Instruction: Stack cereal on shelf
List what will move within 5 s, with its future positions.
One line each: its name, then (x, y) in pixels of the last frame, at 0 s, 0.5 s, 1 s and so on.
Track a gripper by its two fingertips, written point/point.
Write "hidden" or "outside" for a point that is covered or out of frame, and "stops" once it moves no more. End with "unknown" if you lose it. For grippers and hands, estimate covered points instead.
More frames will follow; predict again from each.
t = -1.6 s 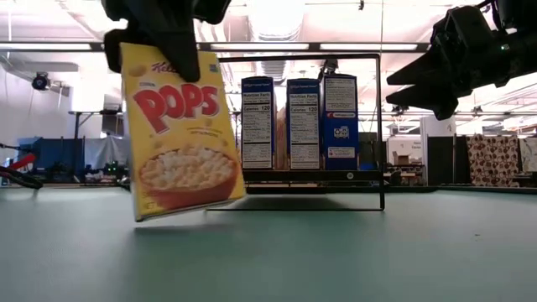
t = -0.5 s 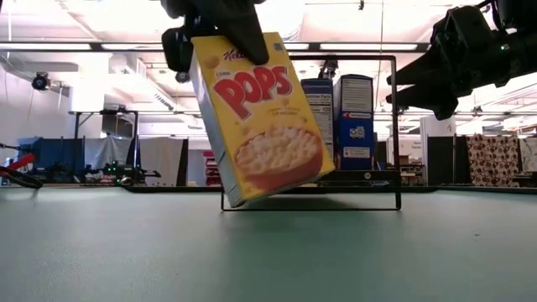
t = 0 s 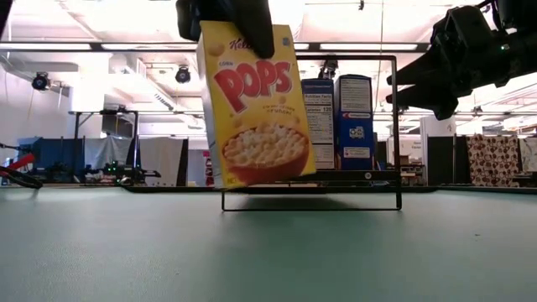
yellow Corn Pops cereal box: (256, 106) (262, 119) (268, 130) (271, 139) (273, 141) stops
robot's left gripper: (251, 75)/(263, 56) (258, 84)/(271, 68) (262, 94)/(275, 79) (264, 94)/(279, 80) (259, 72)/(277, 52) (174, 26)/(179, 16) (135, 93)/(134, 72) (137, 110)/(127, 84) (141, 105)/(123, 76) (139, 105)/(117, 70) (140, 106)/(118, 73)

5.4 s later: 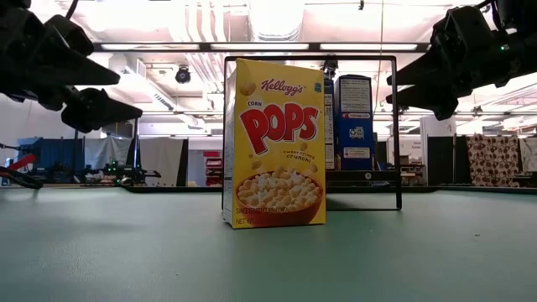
robot's left gripper: (140, 111)/(119, 79) (140, 116)/(119, 86) (139, 122)/(118, 95) (139, 128)/(118, 104) (138, 133)/(117, 113) (138, 136)/(117, 117) (138, 136)/(117, 117) (140, 113)/(118, 83) (139, 86)/(115, 43) (132, 61)/(105, 9) (127, 46)/outside
robot's right gripper: (386, 91)/(385, 107) (386, 91)/(385, 107) (384, 64)/(381, 85) (376, 73)/(383, 96) (377, 78)/(395, 97) (388, 72)/(413, 88) (405, 27)/(425, 49) (380, 6)/(402, 35) outside/(379, 25) outside/(373, 40) outside/(362, 32)

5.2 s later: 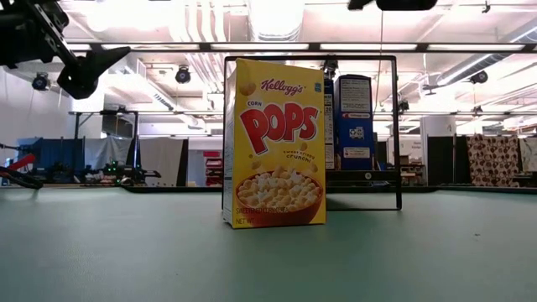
yellow Corn Pops cereal box: (274, 143) (274, 143) (274, 143) (274, 143) (270, 143) (263, 143) (254, 143) (241, 143) (228, 143) (243, 144) (294, 144)
robot's right gripper: outside/(349, 20) outside/(348, 45) (317, 47)/(363, 73) (281, 62)/(336, 89) (223, 61)/(301, 99) (207, 84)/(288, 117) (213, 71)/(293, 105) (198, 59)/(279, 99) (183, 81)/(265, 122) (201, 114)/(270, 142) (245, 124)/(305, 141)

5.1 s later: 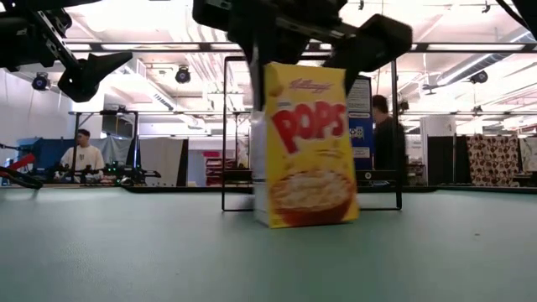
yellow Corn Pops cereal box: (304, 144) (378, 104) (499, 84) (465, 98) (428, 110) (378, 115) (352, 120) hidden hidden hidden hidden
robot's right gripper: (262, 124)/(322, 138) (335, 87)/(389, 96) (456, 61)/(504, 78) (484, 75)/(517, 93) (420, 95)/(436, 108) (377, 103)/(383, 114) (349, 109)/(350, 121) (332, 113)/(331, 125) (329, 115)/(325, 126) (329, 114)/(322, 125) (324, 115)/(318, 125)

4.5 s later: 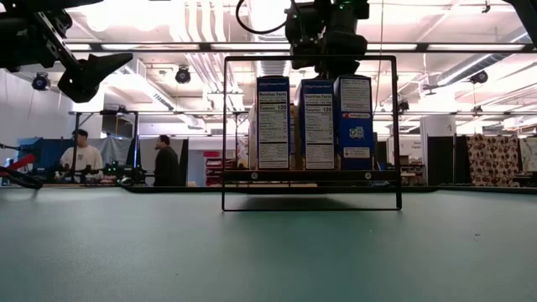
robot's right gripper: (329, 115)/(322, 125) (325, 115)/(318, 125) (332, 122)/(324, 131) (331, 122)/(323, 132) (324, 121)/(317, 131) (330, 117)/(324, 128) (336, 104)/(329, 117) (349, 75)/(338, 95) (375, 65)/(359, 84) (379, 90)/(362, 104) (398, 101)/(375, 110)

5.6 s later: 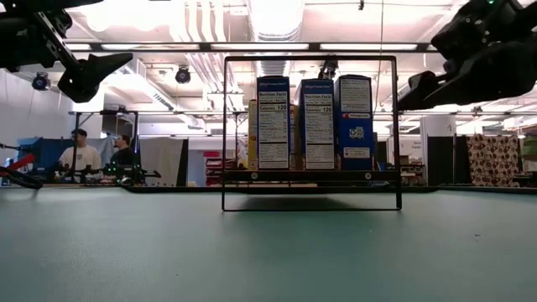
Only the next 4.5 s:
robot's right gripper: (422, 111)/(393, 114) (427, 115)/(399, 119) (419, 116)/(397, 121) (416, 115)/(397, 124) stops

